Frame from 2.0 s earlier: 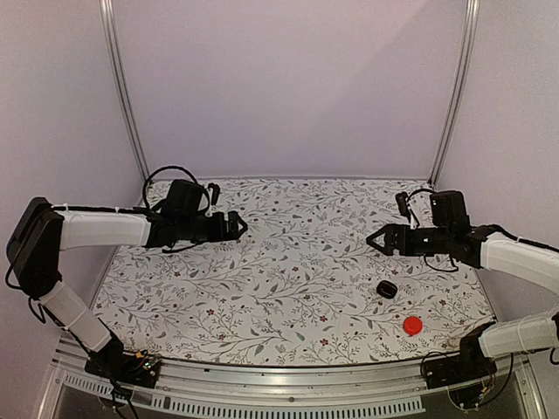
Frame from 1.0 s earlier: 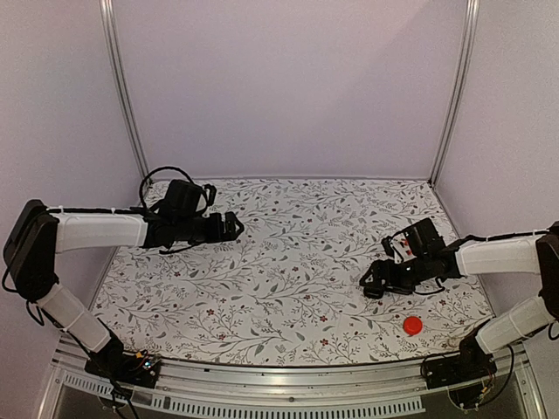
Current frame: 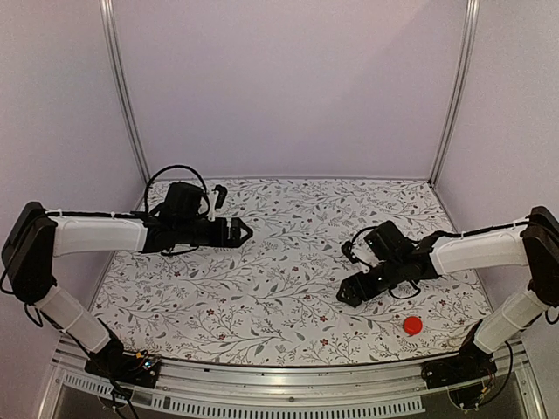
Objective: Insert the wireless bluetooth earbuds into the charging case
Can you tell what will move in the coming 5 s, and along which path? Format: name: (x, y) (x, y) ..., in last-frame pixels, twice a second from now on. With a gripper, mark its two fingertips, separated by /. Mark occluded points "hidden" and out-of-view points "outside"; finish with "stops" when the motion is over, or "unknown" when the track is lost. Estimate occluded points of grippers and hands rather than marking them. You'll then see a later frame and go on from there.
black earbud charging case: (352, 298) (351, 298) (351, 295) (346, 284) (320, 245) (313, 248) (310, 252) (310, 257) (307, 267) (302, 272) (304, 286)
robot's left gripper: (226, 234)/(252, 233) (229, 230)/(254, 232) (228, 232)/(254, 234) (233, 235)/(256, 236) (271, 240)/(282, 240) (298, 252)/(307, 252) (304, 255)/(310, 255) (307, 257)/(311, 257) (303, 264)/(305, 269) (300, 268)/(299, 275) (303, 283)/(301, 290)
robot's right gripper: (338, 297)/(360, 286) (338, 301)/(358, 290) (346, 300)/(360, 294) (341, 287)/(353, 280) (316, 251)/(327, 241) (307, 258)/(317, 245) (304, 263)/(315, 249) (300, 268)/(318, 244) (313, 276)/(325, 249) (320, 295)/(322, 276) (314, 295)/(314, 283)

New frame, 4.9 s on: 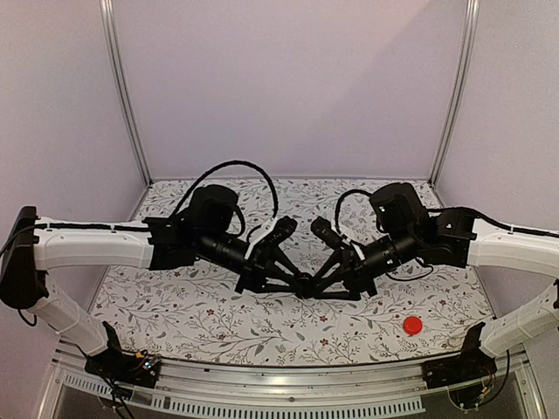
black earbud charging case: (304, 285) (305, 288) (307, 291) (306, 278) (313, 216) (313, 192) (308, 203) (308, 208) (308, 208) (307, 212) (306, 225)
robot's left gripper: (302, 281)/(300, 289) (305, 288)/(303, 295) (306, 288)/(304, 295) (292, 260)/(289, 281) (233, 207)/(251, 237) (276, 202)/(299, 224) (299, 203)/(316, 220) (299, 205)/(321, 226) (299, 205)/(317, 221) (299, 210)/(314, 226) (297, 224)/(309, 243)
robot's right gripper: (314, 294)/(314, 281) (313, 298)/(312, 288) (312, 299)/(311, 291) (311, 287)/(311, 281) (318, 213)/(320, 210) (315, 197)/(318, 196) (310, 208)/(313, 207) (309, 213)/(312, 212) (308, 212)/(311, 212) (307, 215)/(313, 214) (306, 230)/(310, 227)

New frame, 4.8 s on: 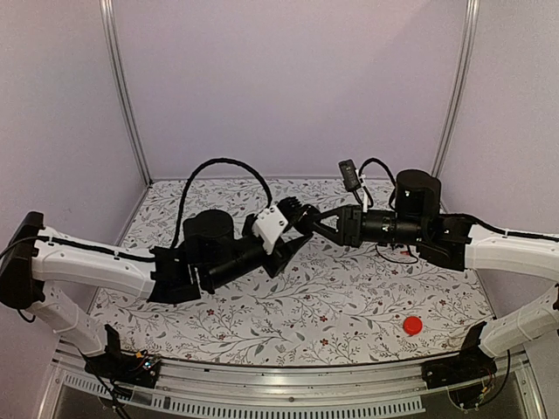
black earbud charging case: (306, 219) (307, 236) (308, 241) (308, 245) (310, 244) (313, 246) (314, 248) (314, 250) stops
robot's left gripper: (298, 218)/(311, 235) (298, 233)/(307, 254) (298, 236)/(305, 257) (291, 230)/(303, 264) (293, 229)/(304, 261) (299, 229)/(309, 260) (300, 233)/(308, 266) (304, 234)/(310, 260) (304, 229)/(311, 252) stops
robot's right gripper: (307, 222)/(312, 220) (306, 244)/(309, 240) (308, 248)/(310, 245) (310, 250)/(311, 247) (313, 252)/(313, 247) (316, 256)/(316, 251) (316, 255)/(315, 250) (316, 260)/(315, 254) stops

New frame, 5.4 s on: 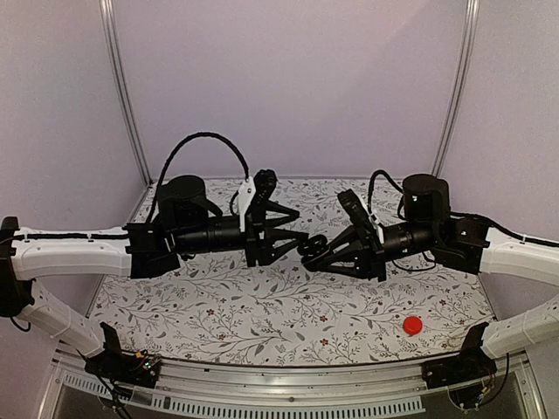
black earbud charging case: (314, 252) (316, 245) (317, 235) (315, 238) (313, 239) (312, 228) (311, 221) (309, 219) (309, 220) stops
robot's left gripper: (298, 214)/(306, 235) (271, 213)/(278, 242) (280, 230)/(281, 255) (297, 221)/(299, 239) (287, 236)/(288, 258) (294, 239)/(294, 259) (299, 230)/(300, 249) (303, 223)/(306, 239) (305, 225)/(307, 234) (302, 229)/(303, 236) (302, 233)/(304, 240)
robot's right gripper: (318, 266)/(317, 258) (320, 258)/(318, 250) (321, 247)/(319, 239) (319, 255)/(316, 247) (317, 252)/(315, 244) (316, 241)/(314, 234) (313, 233)/(311, 226) (312, 231)/(310, 224) (311, 232)/(309, 224) (316, 233)/(313, 221) (317, 236)/(315, 229)

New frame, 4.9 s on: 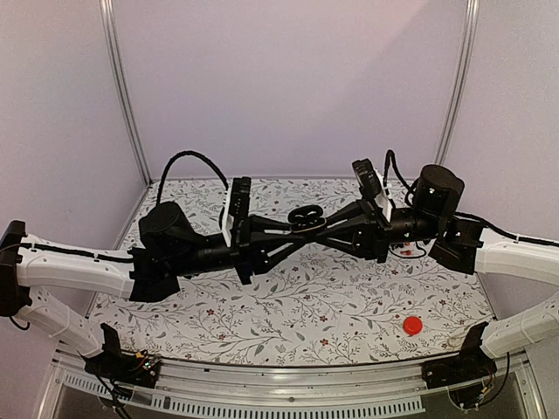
black earbud charging case: (307, 223) (306, 223) (305, 218) (305, 223) (304, 229) (304, 235) (304, 235) (303, 235) (303, 231) (300, 224) (298, 222)
robot's left gripper: (302, 233)/(304, 240) (303, 227)/(306, 243) (303, 221)/(307, 235) (302, 215)/(306, 231) (295, 209)/(302, 222) (299, 216)/(306, 232) (293, 208)/(300, 221) (281, 201)/(291, 217) (257, 220)/(264, 245) (277, 225)/(281, 247) (285, 220)/(289, 241)
robot's right gripper: (317, 235)/(314, 229) (315, 234)/(313, 228) (314, 229)/(312, 224) (313, 230)/(311, 224) (312, 239)/(311, 233) (313, 242)/(311, 236) (313, 246)/(311, 239) (313, 249)/(311, 242) (313, 243)/(312, 236) (310, 232)/(307, 226) (308, 235)/(306, 228)

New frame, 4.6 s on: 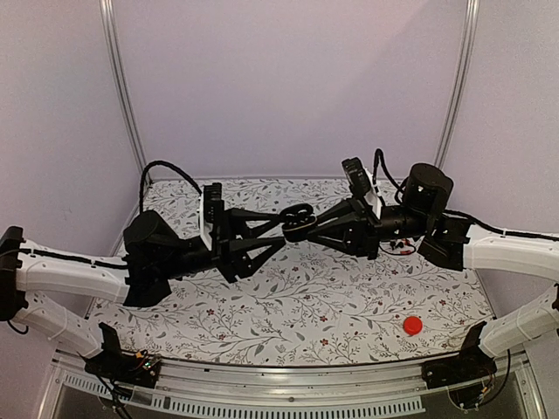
black earbud charging case: (299, 223) (298, 221) (298, 220) (298, 219) (297, 217) (292, 217) (274, 220) (260, 223) stops
robot's left gripper: (280, 219)/(284, 241) (286, 222)/(290, 242) (292, 223)/(295, 240) (293, 223)/(296, 239) (294, 223)/(296, 234) (290, 225)/(292, 234) (267, 230)/(270, 239) (255, 229)/(258, 237) stops
robot's right gripper: (308, 234)/(306, 228) (308, 234)/(306, 227) (307, 231)/(305, 225) (307, 231)/(305, 224) (306, 229)/(304, 222) (309, 233)/(305, 212) (357, 192)/(366, 186) (391, 214)/(410, 220) (396, 227)/(410, 232) (391, 232)/(402, 235) (393, 238)/(402, 239)

